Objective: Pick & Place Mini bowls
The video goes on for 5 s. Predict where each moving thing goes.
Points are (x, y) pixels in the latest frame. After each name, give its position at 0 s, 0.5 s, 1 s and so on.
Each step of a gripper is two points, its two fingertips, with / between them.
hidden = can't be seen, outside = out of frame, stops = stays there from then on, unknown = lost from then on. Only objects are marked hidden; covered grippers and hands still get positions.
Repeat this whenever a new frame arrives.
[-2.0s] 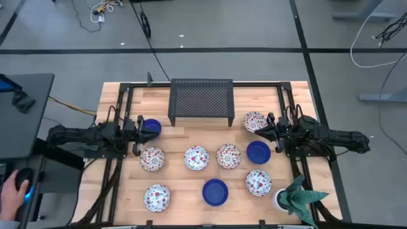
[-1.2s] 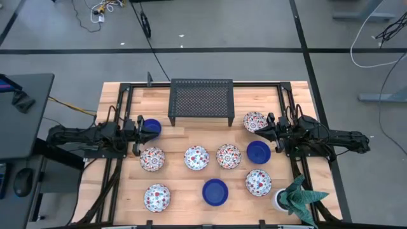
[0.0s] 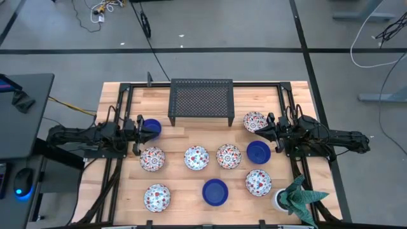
red mandala-patterned bowl: (152, 159) (152, 159) (152, 159) (152, 159) (152, 159) (152, 159) (153, 159) (153, 159) (153, 159) (154, 160) (167, 157)
robot's left gripper: (159, 133)/(159, 134) (157, 133)/(156, 134) (169, 146)/(169, 146) (160, 165)/(160, 167) (146, 168)/(146, 175) (151, 169)/(151, 174) (154, 167)/(154, 172) (155, 168)/(155, 173) (155, 168)/(156, 172) (156, 170)/(156, 171) (166, 172)/(166, 173)

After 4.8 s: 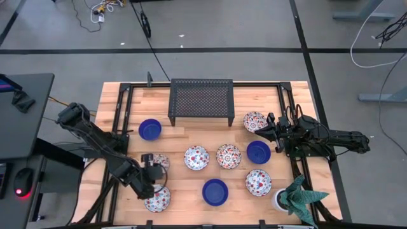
red mandala-patterned bowl: (157, 165) (181, 144) (190, 98) (187, 78) (184, 77) (182, 78) hidden hidden hidden hidden hidden
robot's left gripper: (159, 176)/(159, 177) (181, 157)/(180, 158) (190, 108)/(190, 108) (188, 87)/(188, 87) (185, 89)/(185, 90) (186, 91)/(186, 92) stops

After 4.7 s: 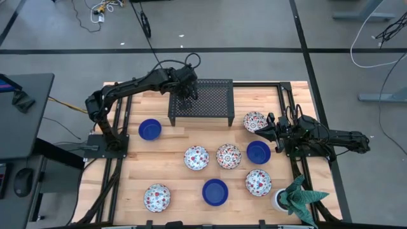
robot's left gripper: (187, 92)/(188, 94) (188, 92)/(188, 94) (187, 90)/(189, 96) (187, 89)/(188, 96) (187, 83)/(189, 91) (180, 75)/(182, 83) (166, 102)/(167, 109) (170, 129)/(169, 134) (168, 140)/(167, 144) (167, 144)/(166, 149) (166, 144)/(166, 149)
robot's right gripper: (255, 133)/(255, 132) (255, 133)/(255, 132) (255, 133)/(255, 132) (255, 133)/(255, 132) (255, 133)/(255, 132) (255, 133)/(255, 132) (255, 133)/(255, 132) (255, 133)/(255, 132) (258, 123)/(258, 122) (267, 120)/(266, 120) (243, 136)/(243, 136)

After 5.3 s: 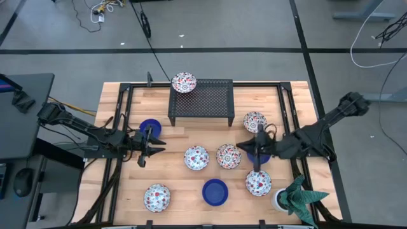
blue bowl: (258, 152) (258, 152) (258, 152) (258, 152) (258, 152) (258, 152) (258, 151) (258, 151) (253, 145) (241, 135) (229, 125)
robot's right gripper: (236, 146)/(236, 146) (257, 164)/(257, 163) (268, 164)/(267, 160) (265, 167)/(263, 162) (263, 166)/(262, 161) (262, 164)/(260, 160) (261, 165)/(260, 160) (261, 163)/(260, 161) (259, 161)/(259, 161) (254, 158)/(254, 158) (238, 157)/(238, 157)

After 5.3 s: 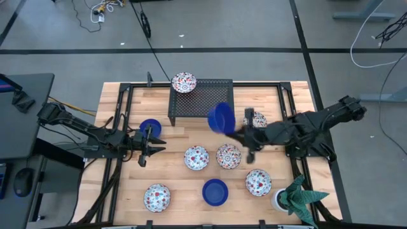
blue bowl: (221, 118) (219, 79) (218, 76) (217, 80) (217, 84) stops
robot's right gripper: (225, 133)/(225, 133) (217, 94)/(217, 94) (217, 89)/(217, 89) (215, 94)/(215, 94) (217, 98)/(217, 97) (218, 94)/(218, 93) (217, 96)/(218, 95) (216, 96)/(217, 92) (217, 94)/(217, 87) (213, 100)/(214, 93) (200, 149)/(200, 147)

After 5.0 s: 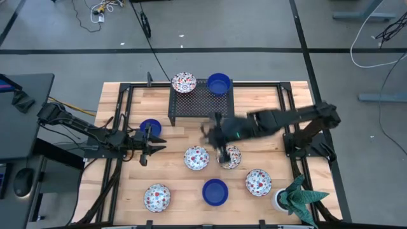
robot's left gripper: (167, 142)/(166, 147) (167, 142)/(166, 147) (166, 152)/(165, 157) (163, 182)/(161, 187) (150, 211)/(147, 216) (152, 210)/(150, 215) (153, 207)/(149, 216) (156, 206)/(153, 213) (158, 206)/(157, 211) stops
robot's right gripper: (201, 144)/(200, 142) (204, 165)/(204, 165) (213, 154)/(213, 154) (213, 154)/(213, 154) (212, 149)/(212, 148) stops

